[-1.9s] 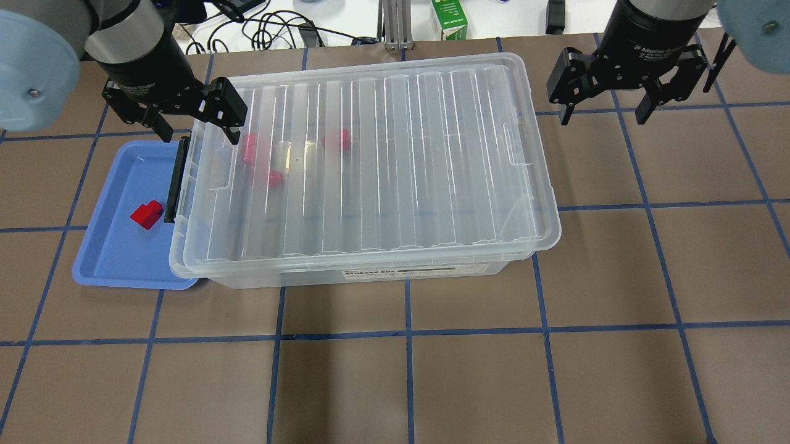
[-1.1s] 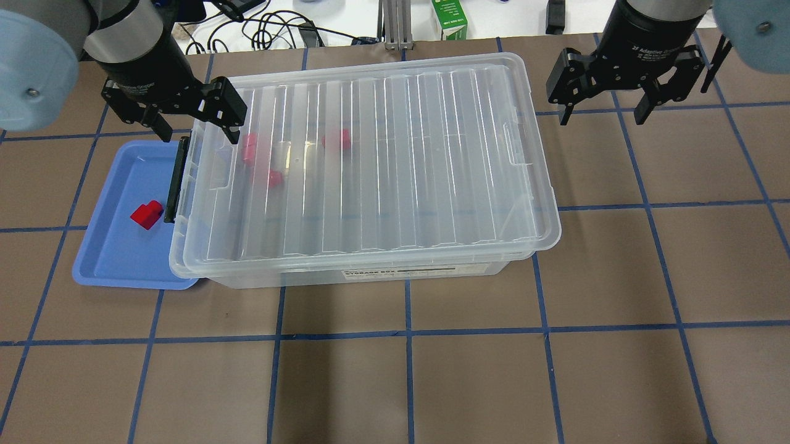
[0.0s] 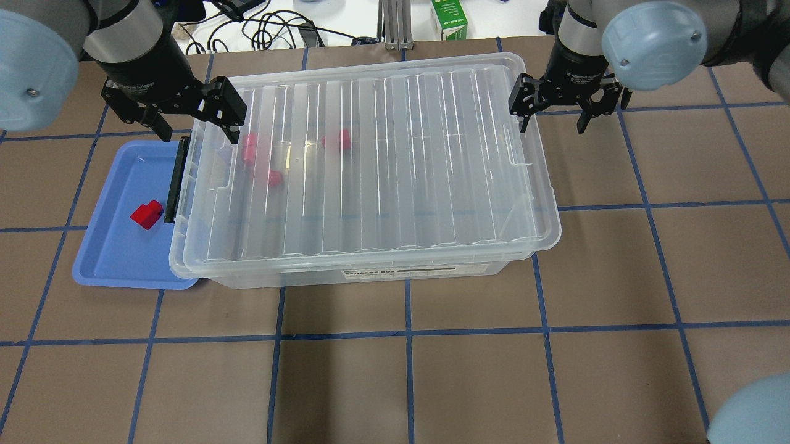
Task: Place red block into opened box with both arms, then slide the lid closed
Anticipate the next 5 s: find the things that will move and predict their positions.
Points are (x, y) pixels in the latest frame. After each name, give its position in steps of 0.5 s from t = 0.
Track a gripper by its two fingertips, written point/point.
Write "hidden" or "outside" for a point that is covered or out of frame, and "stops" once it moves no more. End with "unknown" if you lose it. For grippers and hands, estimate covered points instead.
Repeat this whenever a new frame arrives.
clear plastic lid: (364, 160) (365, 160) (371, 160) (396, 158) (421, 156) (441, 154) (461, 152) (480, 152) (486, 152) stops
robot's left gripper: (172, 136)/(234, 137) (170, 135)/(231, 137) (154, 138)/(215, 140) (109, 143)/(165, 147) (75, 158)/(125, 164) (65, 165)/(108, 173) (85, 181)/(124, 192) (108, 195)/(143, 206) (122, 200)/(154, 211) (129, 207)/(160, 217) (138, 212)/(151, 216)
robot's right gripper: (520, 129)/(572, 130) (518, 130)/(568, 132) (529, 128)/(580, 130) (551, 126)/(602, 127) (577, 123)/(629, 124) (601, 121)/(652, 121) (619, 120)/(671, 118) (639, 121)/(691, 118) (646, 120)/(698, 117) (656, 100)/(715, 97) (648, 98)/(715, 98)

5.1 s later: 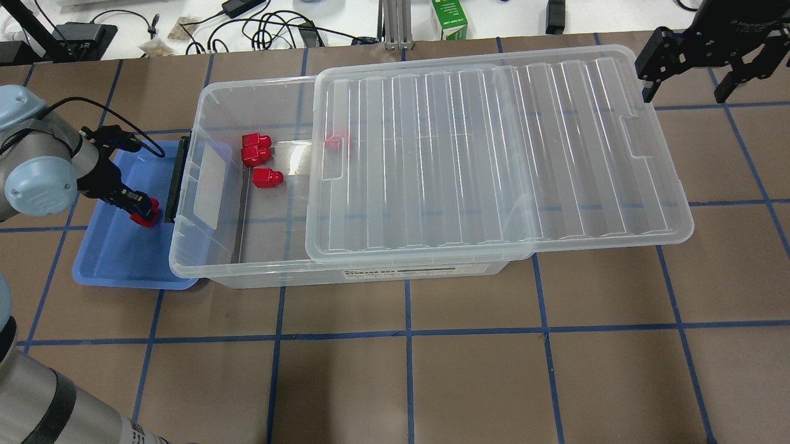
red block: (146, 213) (132, 199) (153, 156) (213, 165) (249, 190) (260, 208) (267, 219) (270, 226) (272, 233) stops
robot's left gripper: (137, 211)/(149, 214) (115, 185)/(129, 189) (144, 154)/(161, 157) (209, 164)/(228, 165) (242, 192)/(260, 191) (258, 213)/(275, 213) (261, 221)/(278, 221) (264, 229)/(280, 228) (263, 236)/(279, 235) (251, 223)/(286, 221) (231, 196)/(277, 195)
robot's right gripper: (647, 100)/(714, 100) (639, 106)/(706, 107) (624, 107)/(692, 106) (601, 114)/(672, 113) (574, 138)/(647, 136) (573, 142)/(646, 139) (577, 140)/(651, 137) (580, 142)/(654, 139) (596, 137)/(670, 137) (607, 133)/(682, 135) (612, 126)/(685, 129)

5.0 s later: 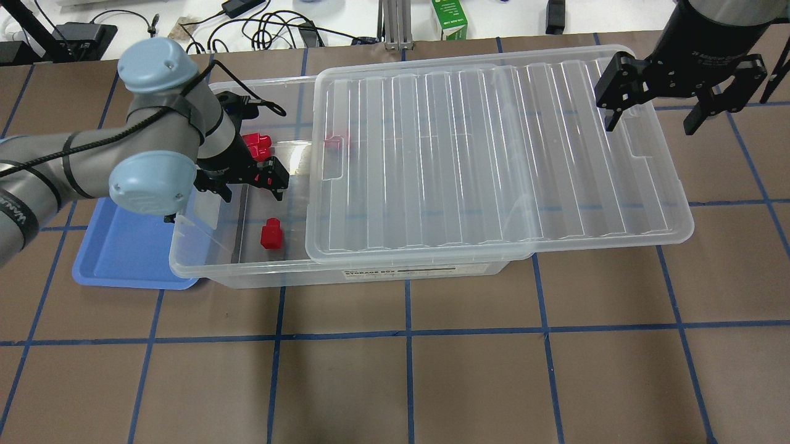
clear plastic lid: (486, 152) (486, 152) (486, 152) (486, 152) (486, 152) (478, 152) (458, 153) (439, 154) (416, 156) (388, 158) (381, 159)
robot's left gripper: (233, 199)/(279, 197) (198, 161)/(253, 159) (180, 148)/(241, 147) (169, 149)/(231, 149) (165, 147)/(227, 147) stops
robot's right gripper: (611, 126)/(684, 130) (655, 122)/(721, 122) (682, 123)/(741, 120) (683, 133)/(737, 128) (671, 146)/(722, 142) (657, 147)/(707, 141) (634, 145)/(682, 139) (612, 145)/(660, 138) (589, 146)/(638, 140) (562, 147)/(611, 143) (553, 147)/(602, 143)

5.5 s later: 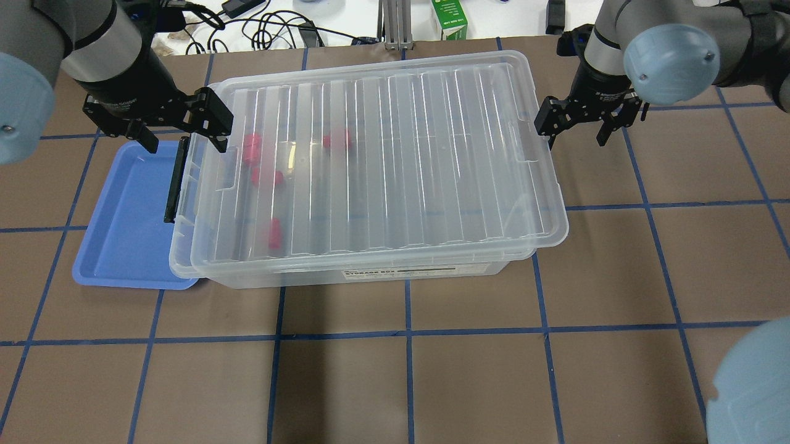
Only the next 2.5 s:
robot's right gripper: (549, 146)/(599, 142) (561, 126)/(614, 120) (581, 129)/(647, 128) (576, 140)/(647, 139) stops

